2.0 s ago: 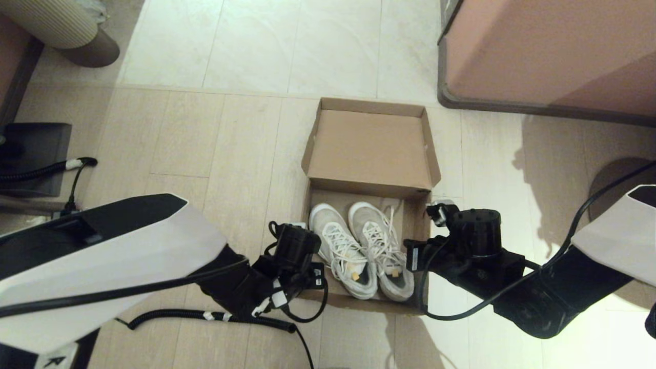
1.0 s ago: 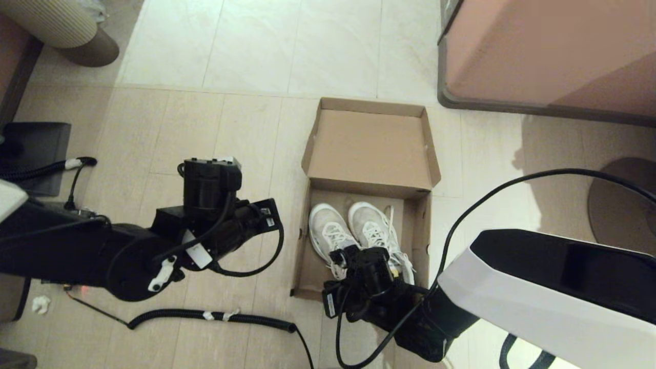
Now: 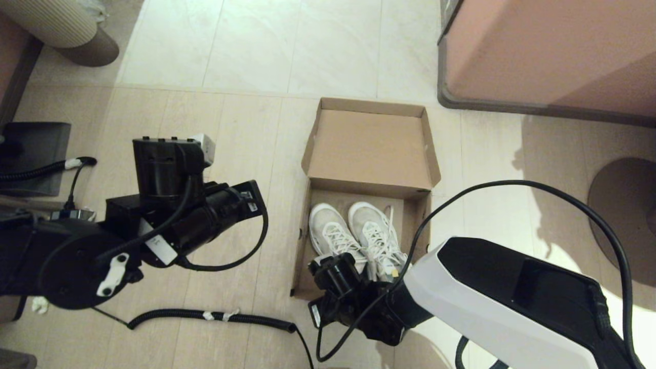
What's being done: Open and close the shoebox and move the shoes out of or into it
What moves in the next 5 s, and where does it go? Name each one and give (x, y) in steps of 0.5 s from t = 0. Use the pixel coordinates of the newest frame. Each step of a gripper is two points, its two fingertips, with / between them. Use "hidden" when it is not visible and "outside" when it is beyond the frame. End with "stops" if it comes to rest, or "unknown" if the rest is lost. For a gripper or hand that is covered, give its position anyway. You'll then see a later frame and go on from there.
brown cardboard shoebox: (366, 205) (366, 205) (366, 205) (366, 205) (366, 205) (366, 205) (360, 213) (356, 217) stops
white sneaker: (342, 252) (342, 252) (342, 252) (342, 252) (342, 252) (342, 252) (338, 260) (339, 266) stops
robot's left gripper: (250, 195)/(251, 195) (245, 196)/(246, 195) (239, 196)/(240, 196) (227, 212)/(228, 212) (233, 215)/(235, 215) (234, 214)/(235, 214) (233, 212)/(235, 211) (230, 206)/(231, 206) (247, 190)/(248, 189) (272, 166)/(273, 165) (266, 169)/(267, 168)
robot's right gripper: (317, 301)/(319, 301) (313, 314)/(315, 313) (313, 326)/(315, 325) (307, 306)/(308, 306) (301, 281)/(302, 280) (313, 288)/(314, 288) (321, 311)/(323, 310) (320, 309)/(321, 309) (391, 243)/(393, 243) (442, 201)/(443, 201) (430, 171)/(431, 171)

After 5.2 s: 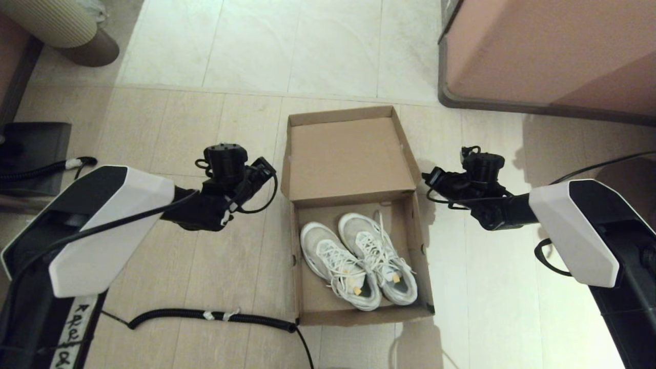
brown cardboard shoebox: (356, 217) (355, 222) (355, 227) (355, 230) (355, 230) (355, 230) (356, 226) (359, 213) (362, 202) (367, 200) (372, 201)
white sneaker: (378, 258) (376, 264) (373, 271) stops
robot's left gripper: (267, 172)/(268, 171) (271, 179)/(271, 178) (277, 183)/(278, 182) (277, 184)/(278, 184) (280, 184)/(281, 184) (284, 185)/(285, 184) (286, 186)/(287, 185) (287, 187)/(288, 186) (287, 188)/(288, 187) (288, 189)/(288, 189) (281, 177)/(282, 176)
robot's right gripper: (422, 173)/(423, 173) (406, 179)/(406, 180) (407, 197)/(407, 198) (423, 206)/(423, 207) (425, 183)/(426, 184) (409, 188)/(409, 189) (407, 177)/(407, 178) (413, 168)/(413, 169) (415, 164)/(415, 165) (417, 158)/(416, 159) (430, 147)/(429, 149)

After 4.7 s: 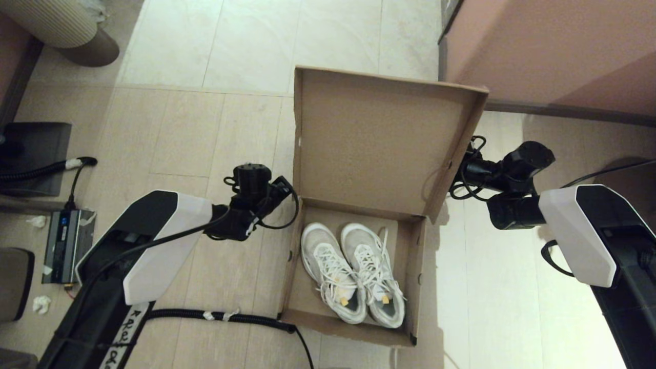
brown cardboard shoebox: (370, 200) (372, 202) (374, 204) (375, 210) (374, 223) (369, 244) (364, 263) (358, 271) stops
robot's left gripper: (287, 189)/(288, 188) (278, 167)/(279, 166) (273, 138)/(274, 137) (276, 136)/(276, 135) (283, 134)/(284, 133) (289, 124)/(290, 123) (316, 110)/(317, 109) (362, 156)/(364, 155) (372, 206)/(373, 206) (298, 230)/(300, 230) (274, 226)/(275, 226)
robot's right gripper: (420, 154)/(419, 155) (434, 143)/(434, 145) (441, 132)/(441, 134) (445, 134)/(444, 136) (444, 158)/(443, 160) (456, 180)/(456, 183) (459, 207)/(459, 210) (449, 176)/(448, 178) (448, 190)/(448, 192) (497, 230)/(499, 230) (458, 248)/(460, 248)

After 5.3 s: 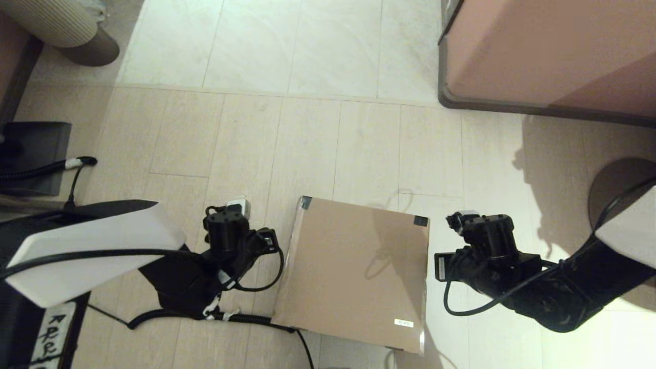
robot's left gripper: (267, 232)/(268, 232) (266, 248)/(268, 248) (273, 258)/(274, 258) (283, 263)/(284, 263) (290, 267)/(292, 268) (254, 250)/(256, 250) (150, 241)/(152, 241) (60, 351)/(63, 351) outside outside outside
robot's right gripper: (442, 254)/(444, 254) (430, 254)/(431, 254) (424, 239)/(425, 239) (448, 226)/(449, 226) (460, 220)/(462, 220) (500, 216)/(502, 216) (649, 247)/(652, 247) outside outside outside outside

